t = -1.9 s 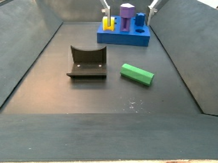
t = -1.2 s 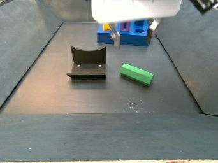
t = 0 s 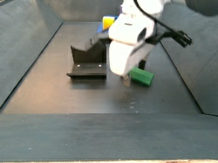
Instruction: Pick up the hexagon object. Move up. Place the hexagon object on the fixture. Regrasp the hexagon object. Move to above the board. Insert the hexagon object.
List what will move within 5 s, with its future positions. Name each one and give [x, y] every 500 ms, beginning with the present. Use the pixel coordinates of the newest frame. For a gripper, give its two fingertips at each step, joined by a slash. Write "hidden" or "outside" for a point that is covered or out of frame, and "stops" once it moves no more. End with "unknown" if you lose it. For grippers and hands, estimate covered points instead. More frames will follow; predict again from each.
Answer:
green hexagonal peg: [137, 75] [137, 75] [136, 76] [136, 74] [137, 66] [138, 54] [140, 42] [144, 24] [132, 18] [121, 17] [110, 15]
gripper: [129, 85]/[141, 71] [132, 89]/[143, 76] [134, 84]/[140, 78] [136, 82]/[141, 76] [135, 76]/[140, 70] [137, 65]/[142, 59] [139, 50]/[145, 44] [143, 32]/[150, 27] [127, 27]/[138, 24] [112, 24]/[125, 23] [102, 23]/[115, 23]

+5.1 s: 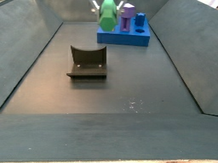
green hexagonal peg: [108, 15] [98, 14] [90, 16] [87, 26] [88, 42] [88, 48] [88, 55] [88, 58] stops
gripper: [99, 22]/[113, 23] [91, 21]/[105, 21] [83, 21]/[97, 20] [82, 34]/[95, 34] [82, 52]/[94, 52] [75, 63]/[100, 63] [72, 50]/[98, 49] [69, 32]/[97, 31] [70, 7]/[99, 5] stops

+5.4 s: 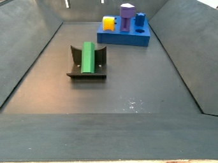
green hexagonal peg: [88, 58] [88, 58] [88, 58] [88, 58] [88, 58] [88, 58] [89, 57] [89, 56] [90, 45] [91, 22] [99, 9]
gripper: [71, 7]/[101, 4] [71, 5]/[101, 4] [71, 4]/[101, 3] [74, 19]/[103, 17] [77, 38]/[103, 36] [78, 53]/[103, 51] [77, 55]/[102, 54] [84, 53]/[96, 52] [84, 40]/[98, 39] [84, 19]/[100, 18] outside

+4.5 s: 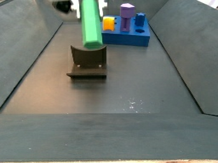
green hexagonal peg: [91, 22] [99, 9] [103, 1] hidden hidden hidden [138, 0] [146, 1] [144, 6] [142, 16] [141, 18]
gripper: [84, 19]/[100, 18] outside outside outside outside outside outside outside [140, 2]/[148, 4] [138, 11]/[146, 13] [138, 14]/[146, 16]

